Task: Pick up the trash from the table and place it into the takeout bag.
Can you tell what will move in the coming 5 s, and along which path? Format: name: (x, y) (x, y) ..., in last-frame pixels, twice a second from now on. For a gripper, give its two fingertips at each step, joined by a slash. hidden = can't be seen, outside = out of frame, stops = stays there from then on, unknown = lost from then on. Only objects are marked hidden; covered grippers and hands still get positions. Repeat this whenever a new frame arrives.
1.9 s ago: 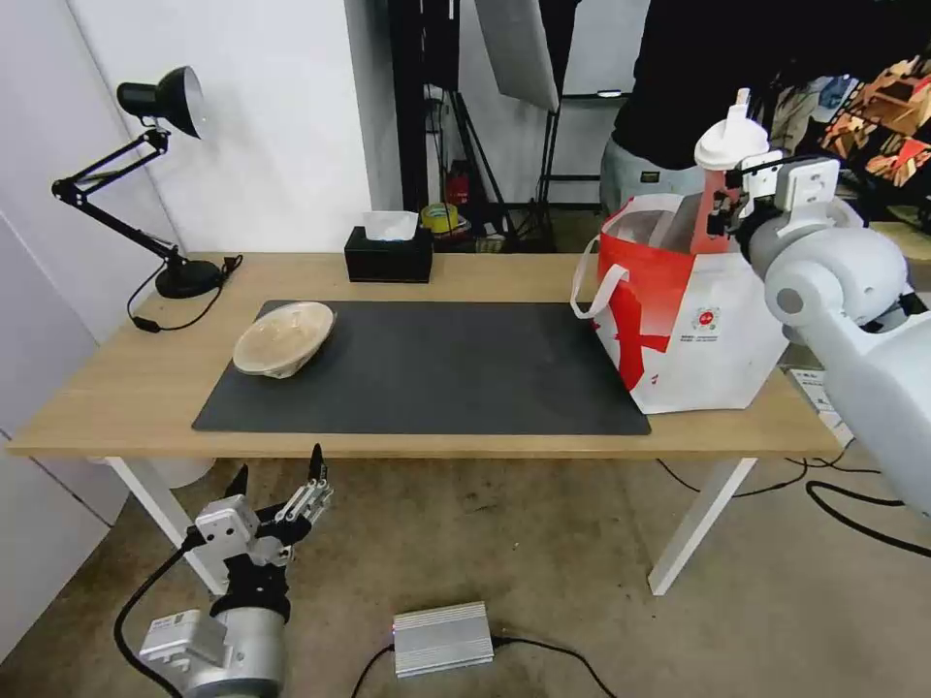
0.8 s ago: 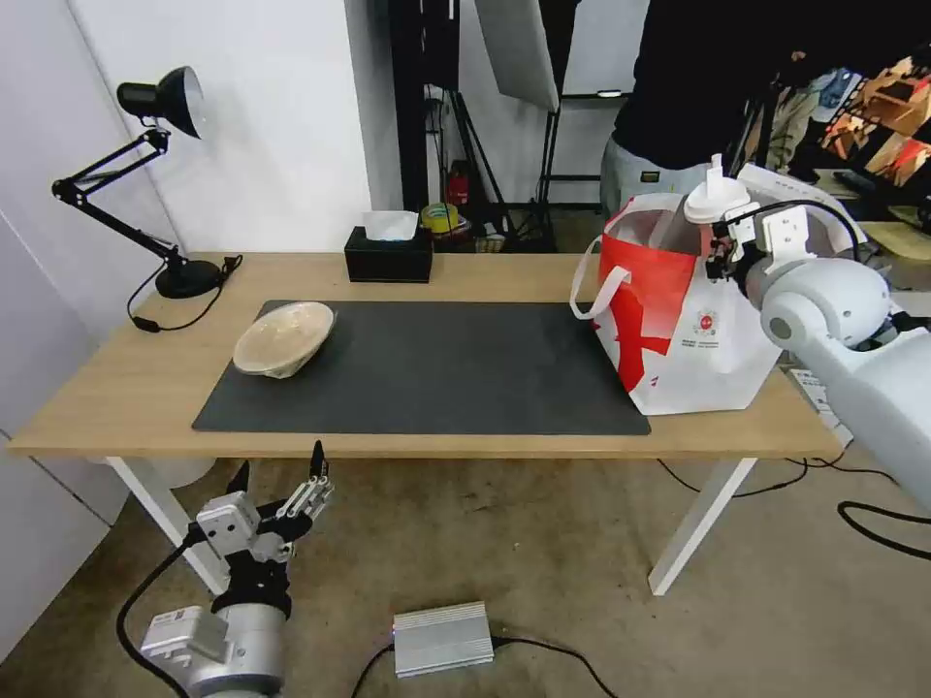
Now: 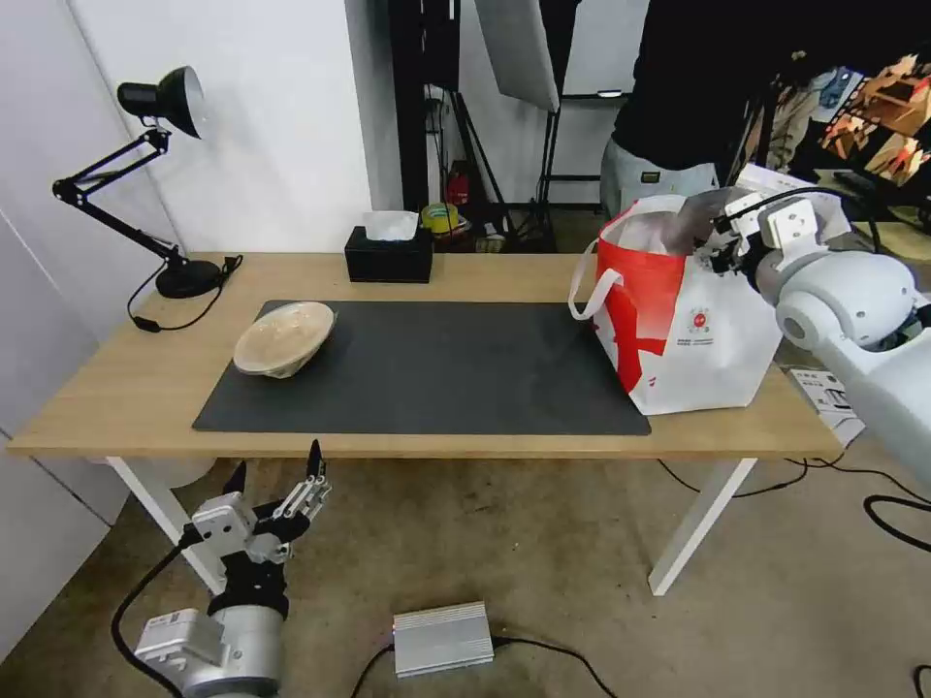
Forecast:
robot's left gripper: (242, 469)/(317, 444) (240, 470)/(316, 445) (239, 469)/(314, 445) (237, 471)/(312, 446) (228, 471)/(305, 444) (213, 473)/(292, 444) stops
robot's right gripper: (740, 221)/(695, 241) (761, 213)/(689, 244) (762, 182)/(681, 202) (743, 161)/(660, 164) (715, 190)/(637, 181) (685, 222)/(606, 215) (666, 314)/(585, 314) (653, 383)/(572, 387) (665, 439)/(583, 437) (664, 456)/(582, 454) (663, 456)/(581, 454)

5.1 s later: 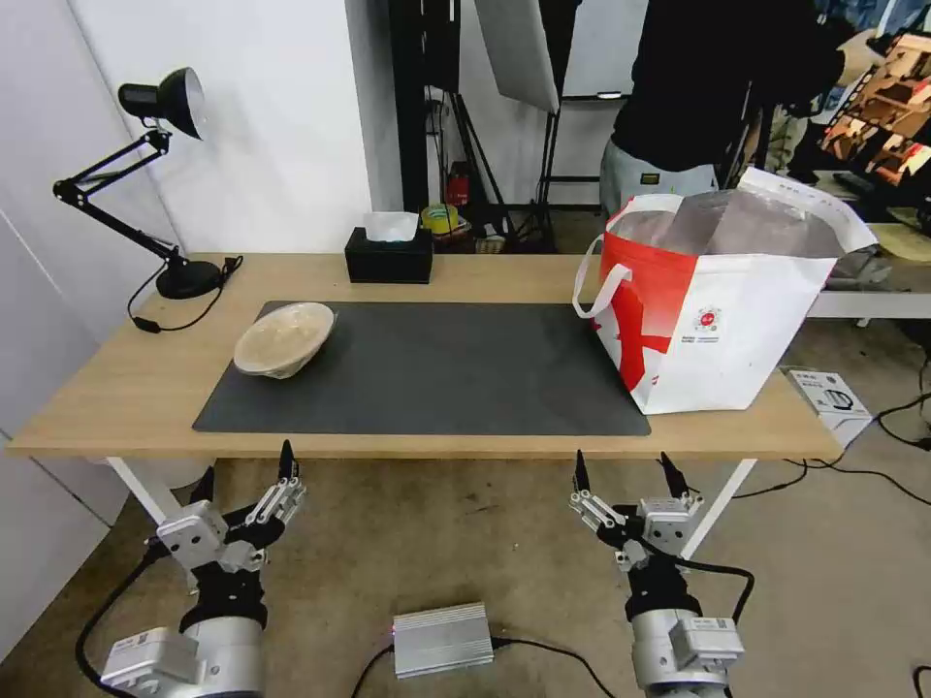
robot's left gripper: (209, 475)/(288, 445) (174, 457)/(253, 422) (156, 438)/(223, 396) (168, 412)/(206, 355) (174, 378)/(208, 320) (191, 377)/(224, 322) (194, 396)/(228, 341) (212, 394)/(244, 341) (236, 391)/(265, 341) (245, 386)/(273, 337) (255, 387)/(282, 339)

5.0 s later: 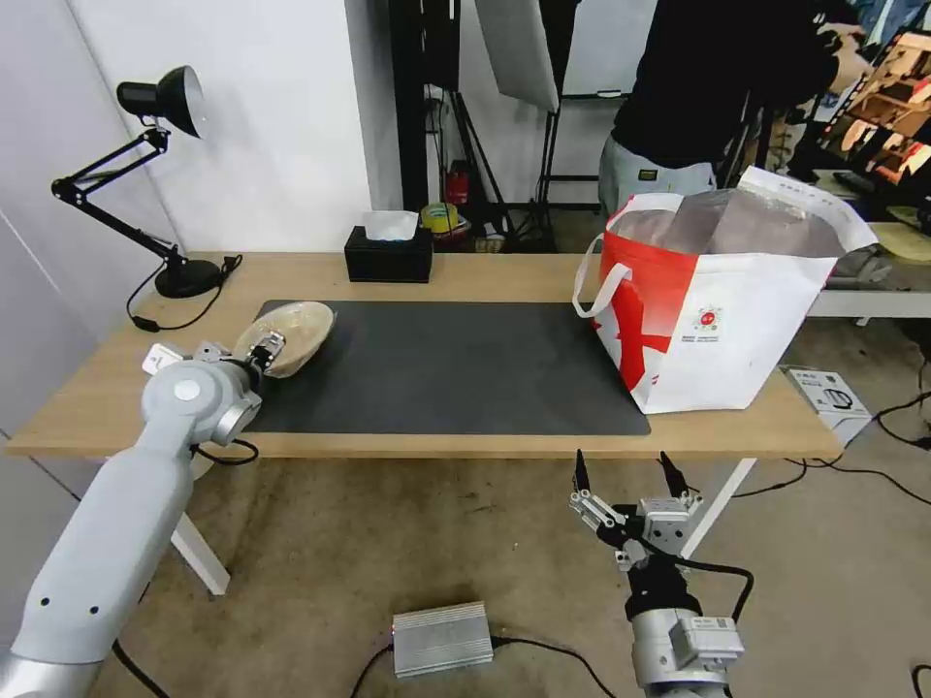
beige paper bowl: (284, 339) (285, 338) (286, 338) (288, 335) (290, 331) (292, 329) (294, 291) (364, 193) (474, 139) (587, 136) (640, 150)
robot's left gripper: (255, 387)/(282, 339) (258, 384)/(285, 337) (268, 377)/(295, 330) (259, 362)/(284, 323) (260, 352)/(269, 338) (263, 344)/(263, 344) (260, 315)/(260, 315) (328, 208)/(329, 208) (439, 169)/(439, 168) (556, 148)/(557, 148) (594, 160)/(595, 160)

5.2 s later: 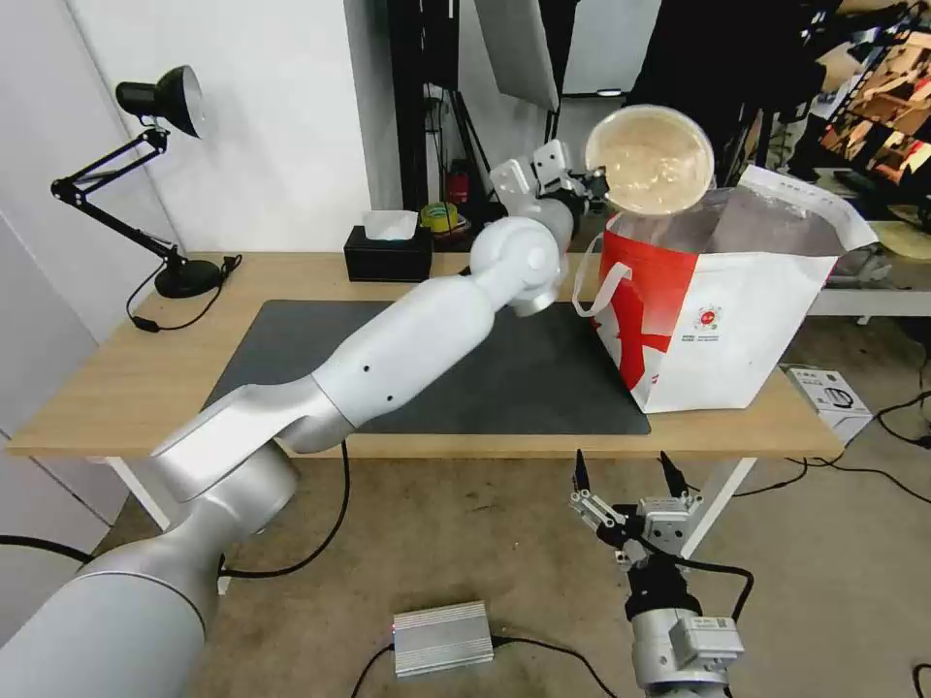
beige paper bowl: (649, 160) (659, 182) (663, 198) (671, 206) hidden hidden hidden hidden hidden hidden hidden
robot's left gripper: (603, 171)/(604, 170) (619, 182)/(619, 182) (624, 194)/(624, 194) (633, 200)/(637, 201) (625, 178)/(665, 187) (624, 160)/(694, 176) (508, 105)/(586, 122) (348, 143)/(432, 159) (231, 248)/(326, 258) (192, 354)/(289, 349) (179, 415)/(277, 403)

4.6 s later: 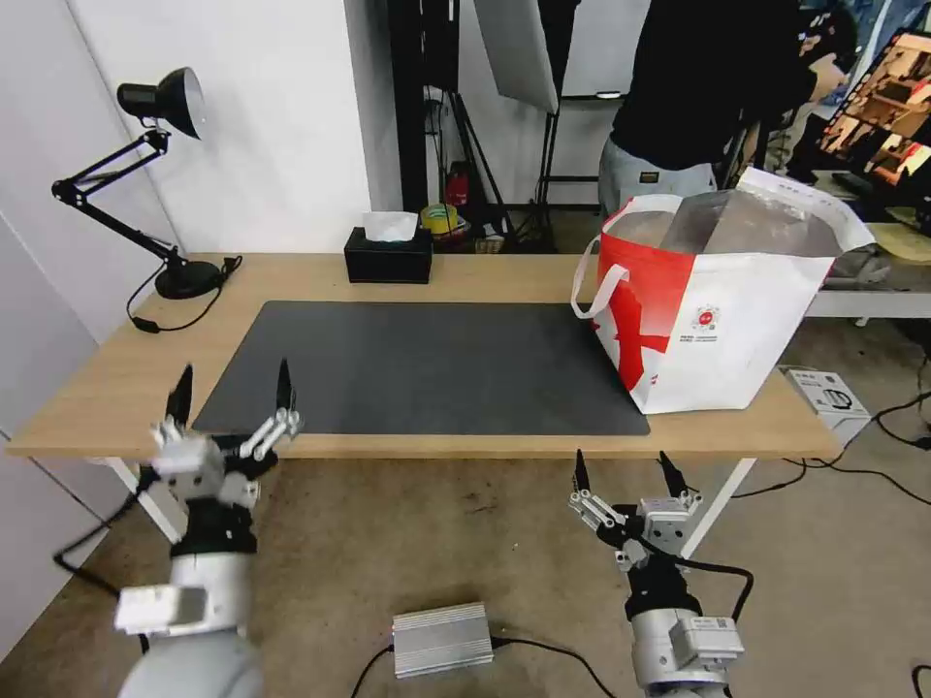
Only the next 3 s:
robot's left gripper: (189, 363)/(287, 358) (175, 412)/(276, 401) (179, 423)/(281, 413) (213, 444)/(309, 436) (225, 459)/(321, 453) (226, 469)/(321, 462) (226, 470)/(321, 463)

